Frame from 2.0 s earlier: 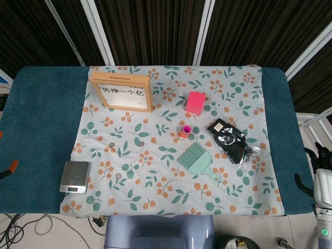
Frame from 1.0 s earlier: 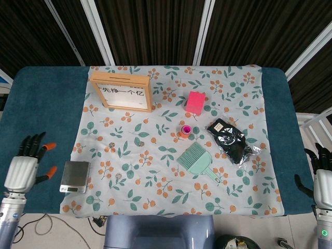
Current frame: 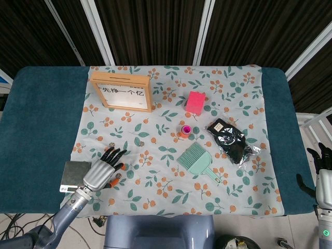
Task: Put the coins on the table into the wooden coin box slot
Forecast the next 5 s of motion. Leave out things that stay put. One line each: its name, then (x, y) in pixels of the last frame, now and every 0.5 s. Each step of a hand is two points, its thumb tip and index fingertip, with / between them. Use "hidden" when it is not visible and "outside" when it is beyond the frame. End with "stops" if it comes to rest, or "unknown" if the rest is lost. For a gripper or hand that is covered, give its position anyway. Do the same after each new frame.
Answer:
silver coin: (118, 176) (118, 176) (118, 176) (118, 176) (117, 176) (116, 177) (115, 178) (112, 164) (110, 125) (111, 93) (108, 73)
left robot hand: (118, 179)/(123, 168) (119, 179)/(123, 172) (118, 179)/(122, 173) (118, 179)/(121, 174) (117, 178)/(118, 175) (116, 178)/(117, 175) (114, 179)/(115, 177) (111, 165)/(112, 163) (109, 126)/(110, 123) (111, 94)/(112, 92) (108, 74)/(109, 72)

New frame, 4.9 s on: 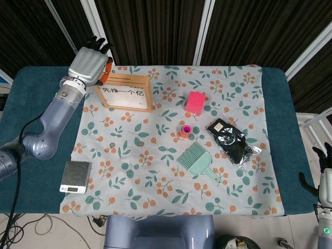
silver coin: (107, 73) (112, 73) (115, 73) (117, 75) (120, 88) (121, 103) stops
left robot hand: (107, 74)/(108, 72) (112, 74)/(112, 71) (115, 74)/(116, 72) (116, 76)/(117, 73) (117, 77)/(119, 72) (118, 74)/(120, 69) (117, 86)/(119, 78) (118, 129)/(120, 121) (126, 147)/(130, 140) (132, 149)/(137, 142) (137, 149)/(141, 142)
right robot hand: (301, 172)/(313, 147) (303, 172)/(316, 147) (305, 171)/(319, 146) (306, 171)/(320, 146) (306, 171)/(320, 146) (307, 171)/(321, 146) (307, 170)/(322, 145) (308, 170)/(322, 146) (309, 170)/(325, 145) stops

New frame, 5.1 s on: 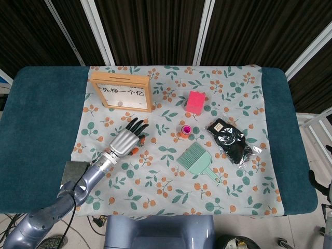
silver coin: (141, 144) (141, 144) (141, 144) (141, 145) (140, 144) (138, 148) (136, 146) (135, 113) (130, 84) (122, 68) (118, 72)
left robot hand: (137, 148)/(142, 142) (139, 147)/(143, 142) (140, 146)/(143, 143) (140, 146)/(142, 144) (139, 145)/(141, 143) (137, 149)/(139, 147) (135, 147)/(137, 144) (134, 115)/(136, 112) (130, 86)/(131, 83) (122, 70)/(123, 67) (118, 73)/(119, 70)

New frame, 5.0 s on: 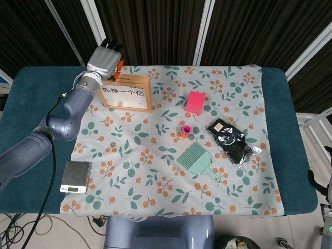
silver coin: (118, 72) (115, 74) (118, 77) (119, 76) (119, 76) (120, 77) (132, 96) (139, 105) stops
left robot hand: (118, 73)/(119, 70) (114, 75)/(116, 72) (117, 78)/(119, 75) (119, 77)/(120, 74) (119, 77)/(120, 74) (119, 78)/(121, 75) (121, 75)/(123, 71) (108, 85)/(109, 80) (90, 121)/(92, 116) (98, 143)/(101, 137) (105, 146)/(109, 140)

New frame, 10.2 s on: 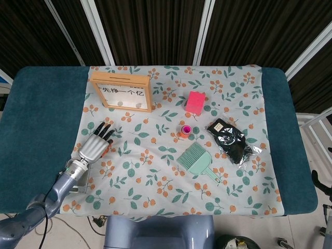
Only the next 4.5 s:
silver coin: (108, 147) (107, 147) (114, 129) (122, 97) (123, 72) (121, 75) (119, 77) stops
left robot hand: (107, 149)/(109, 145) (106, 148)/(108, 145) (113, 131)/(115, 128) (122, 99)/(124, 96) (123, 74)/(125, 71) (120, 76)/(122, 73) (119, 79)/(120, 75) stops

